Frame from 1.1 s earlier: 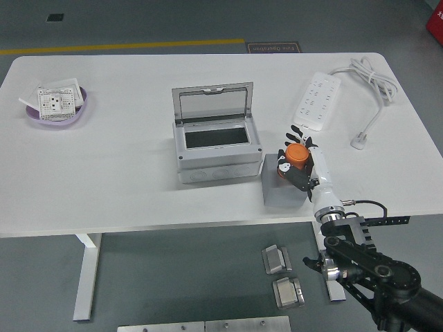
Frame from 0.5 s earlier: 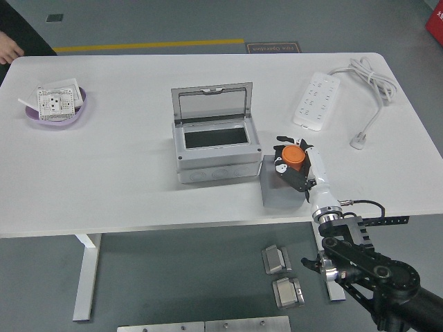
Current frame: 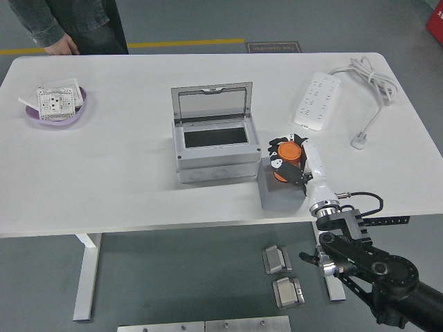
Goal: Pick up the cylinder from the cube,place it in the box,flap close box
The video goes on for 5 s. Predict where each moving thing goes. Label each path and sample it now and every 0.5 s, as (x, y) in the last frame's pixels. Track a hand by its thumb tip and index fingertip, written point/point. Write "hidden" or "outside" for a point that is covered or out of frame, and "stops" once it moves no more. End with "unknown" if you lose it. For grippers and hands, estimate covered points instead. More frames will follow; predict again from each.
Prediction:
orange cylinder: (287, 161) (270, 142) (237, 121) (216, 118) (217, 122) (224, 129) (219, 139) (212, 143) stops
black and white robot hand: (272, 155)/(269, 143) (253, 141)/(248, 128) (220, 128)/(214, 114) (204, 127)/(195, 116) (206, 130)/(197, 122) (210, 130)/(203, 117) (204, 129)/(196, 104) (196, 116)/(189, 85) (200, 97)/(195, 66) (209, 103)/(205, 72) (204, 122)/(200, 91)
human hand on the left: (78, 54)/(72, 59) (112, 55)/(104, 59) (144, 47)/(138, 51) (160, 43)/(156, 47) (155, 51)/(148, 55) (154, 50)/(148, 55) (155, 49)/(150, 55) (155, 49)/(150, 55) outside outside outside
human hand on the right: outside outside (218, 64)/(221, 72) (207, 83)/(212, 96) (209, 80)/(214, 99) (209, 77)/(214, 101) (210, 77)/(215, 101) (210, 77)/(214, 103) (210, 77)/(214, 108) stops

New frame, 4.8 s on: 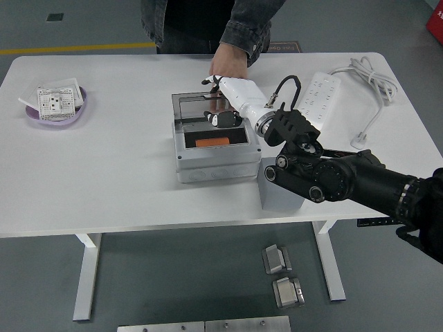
transparent hinged box lid: (213, 106) (213, 116) (215, 132) stops
black and white robot hand: (205, 113)/(202, 83) (204, 136)/(197, 103) (206, 151)/(201, 121) (241, 135)/(244, 102) (293, 124)/(302, 96) (340, 100)/(335, 89) (371, 83)/(340, 84) (380, 79)/(339, 82) (389, 70)/(345, 73) (400, 62)/(354, 64) (401, 60)/(356, 61)
human hand on the right: (210, 76)/(213, 111) (211, 75)/(213, 104) (212, 75)/(213, 112) (191, 63)/(193, 80) outside outside outside outside outside outside outside

